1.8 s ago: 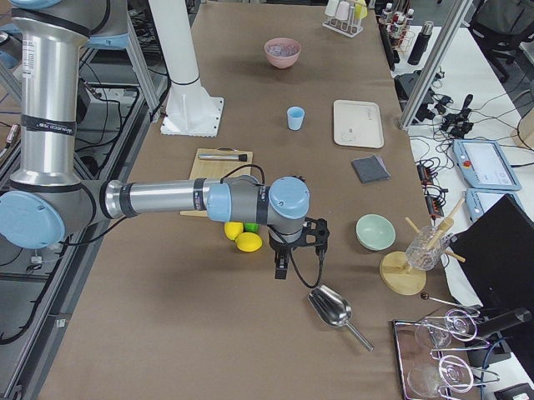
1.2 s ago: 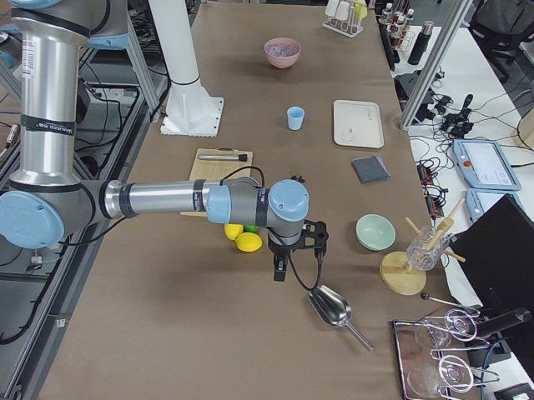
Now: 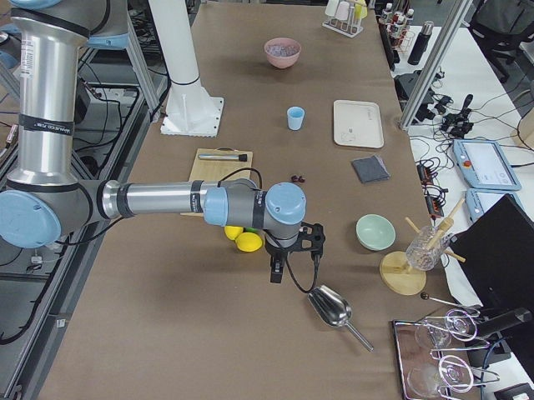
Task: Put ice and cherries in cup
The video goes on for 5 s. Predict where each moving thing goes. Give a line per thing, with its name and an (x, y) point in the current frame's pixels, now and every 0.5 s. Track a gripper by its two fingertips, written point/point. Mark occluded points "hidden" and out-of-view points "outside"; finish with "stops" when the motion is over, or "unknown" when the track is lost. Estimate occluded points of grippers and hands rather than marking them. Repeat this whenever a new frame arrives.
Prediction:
robot's left gripper: outside outside outside outside outside outside outside outside/(305, 1) (304, 15)/(299, 21) (296, 33)/(292, 39) (289, 39)/(286, 47)

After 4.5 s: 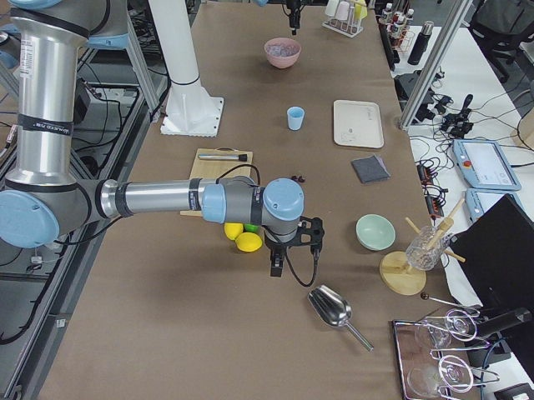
robot's left gripper: (295, 34)/(292, 40) (288, 39)/(286, 47) (283, 44)/(281, 50) (280, 47)/(278, 53) stops

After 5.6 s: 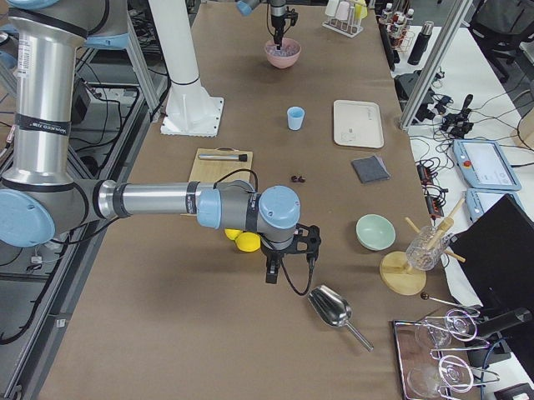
clear ice cube: (279, 49) (290, 45) (297, 54) (298, 80) (298, 90) (298, 100) (298, 107) hidden hidden hidden hidden
robot's left gripper: (279, 48)/(278, 50) (285, 41)/(284, 42) (301, 49)/(300, 50) (295, 84)/(294, 85) (294, 102)/(293, 103) (297, 107)/(296, 108) (299, 107)/(298, 109) (299, 100)/(296, 105) (304, 68)/(300, 74) (311, 40)/(309, 50) (304, 21)/(305, 31)
robot's right gripper: (276, 247)/(272, 276) (277, 246)/(274, 275) (278, 245)/(274, 274) (279, 243)/(276, 272) (279, 242)/(276, 272) (277, 244)/(274, 274) (276, 245)/(273, 275) (277, 243)/(274, 273) (281, 240)/(280, 269) (286, 234)/(286, 264) (289, 229)/(291, 259)

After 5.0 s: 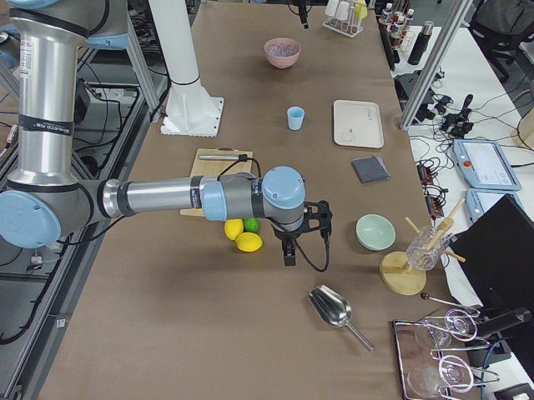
robot's left gripper: (305, 21)/(306, 31) (298, 23)/(300, 31) (295, 26)/(298, 34) (285, 32)/(287, 41) (278, 42)/(280, 51) (275, 47)/(276, 54) (274, 48)/(275, 55) (273, 49)/(274, 55) stops
robot's right gripper: (289, 230)/(291, 259) (289, 231)/(291, 260) (289, 233)/(291, 263) (284, 242)/(286, 271) (279, 244)/(280, 273) stops

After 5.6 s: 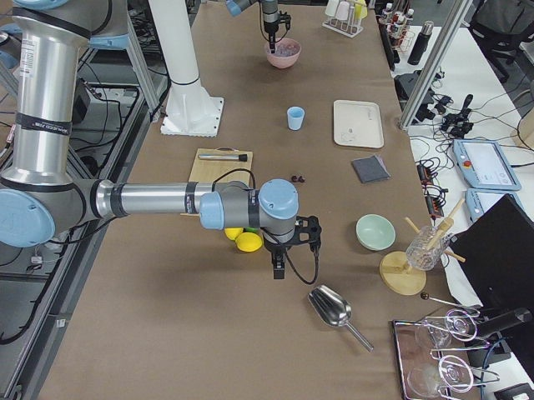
clear ice cube: (274, 53) (286, 50) (298, 47) (301, 58) (295, 83) (295, 96) (299, 103) (302, 107) hidden hidden hidden
robot's left gripper: (272, 53)/(272, 56) (279, 46)/(279, 49) (293, 41)/(293, 43) (307, 53)/(306, 55) (295, 84)/(294, 86) (298, 100)/(297, 102) (300, 102)/(300, 104) (302, 107)/(301, 109) (301, 103)/(299, 108) (297, 75)/(295, 82) (295, 44)/(291, 53)
robot's right gripper: (277, 245)/(279, 273) (278, 244)/(279, 272) (279, 243)/(280, 272) (280, 241)/(281, 269) (280, 238)/(282, 267) (281, 237)/(283, 265) (281, 236)/(284, 264) stops

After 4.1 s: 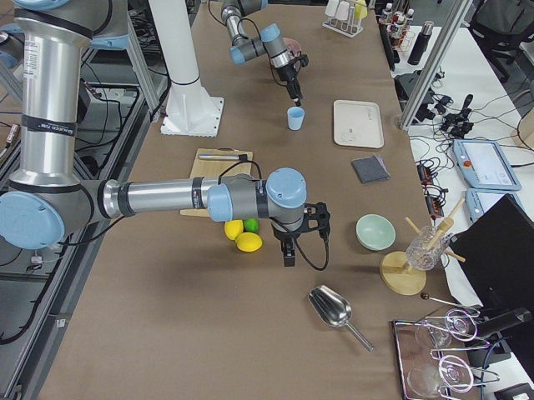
robot's left gripper: (300, 100)/(298, 106) (296, 64)/(294, 72) (294, 41)/(290, 50) (288, 40)/(283, 48) (289, 43)/(283, 50) (286, 46)/(281, 54) (286, 51)/(282, 56) (286, 52)/(283, 57) (285, 52)/(282, 58) stops

